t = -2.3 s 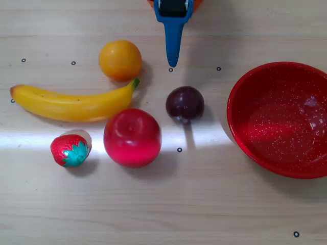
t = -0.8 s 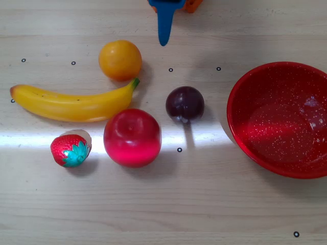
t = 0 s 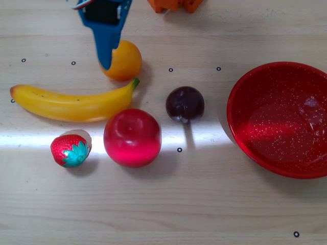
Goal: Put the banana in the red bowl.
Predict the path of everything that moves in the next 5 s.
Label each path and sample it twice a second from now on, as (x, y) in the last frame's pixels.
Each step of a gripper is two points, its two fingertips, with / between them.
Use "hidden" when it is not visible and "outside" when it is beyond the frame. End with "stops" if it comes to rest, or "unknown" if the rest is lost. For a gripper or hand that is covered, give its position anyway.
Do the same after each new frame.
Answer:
yellow banana: (75, 105) (75, 105) (75, 105) (75, 105) (75, 105) (75, 105) (75, 105) (75, 105) (77, 103) (82, 103) (89, 92)
blue robot gripper: (106, 69)/(114, 48) (76, 99)/(98, 65) (46, 130)/(81, 82) (46, 140)/(82, 89) (47, 144)/(84, 94) (51, 143)/(84, 95) (55, 139)/(84, 95) (58, 134)/(83, 95) (62, 128)/(82, 95) (62, 122)/(79, 95) (70, 111)/(83, 86)

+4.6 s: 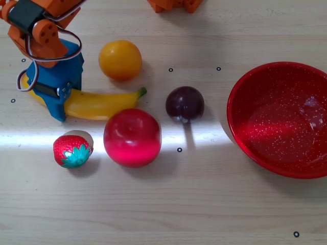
yellow banana: (83, 103) (90, 90) (88, 74) (91, 51) (141, 33) (221, 45) (252, 74) (287, 96) (305, 99) (299, 92) (299, 92)
blue robot gripper: (62, 121)/(78, 95) (71, 109)/(84, 84) (70, 94)/(83, 68) (71, 76)/(86, 48) (137, 63)/(143, 36) (241, 71)/(223, 45) (276, 91)/(251, 72) (303, 105)/(269, 92) (291, 96)/(264, 90) (231, 71)/(228, 69) (185, 60)/(184, 57)

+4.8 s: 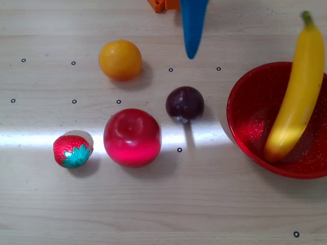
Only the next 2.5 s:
yellow banana: (299, 92) (298, 92) (299, 93) (302, 97) (301, 95) (303, 99)
blue robot gripper: (191, 58)/(191, 55) (175, 63)/(175, 60) (163, 67)/(163, 64) (165, 67)/(166, 64) (167, 66)/(168, 63) (168, 66)/(168, 63)

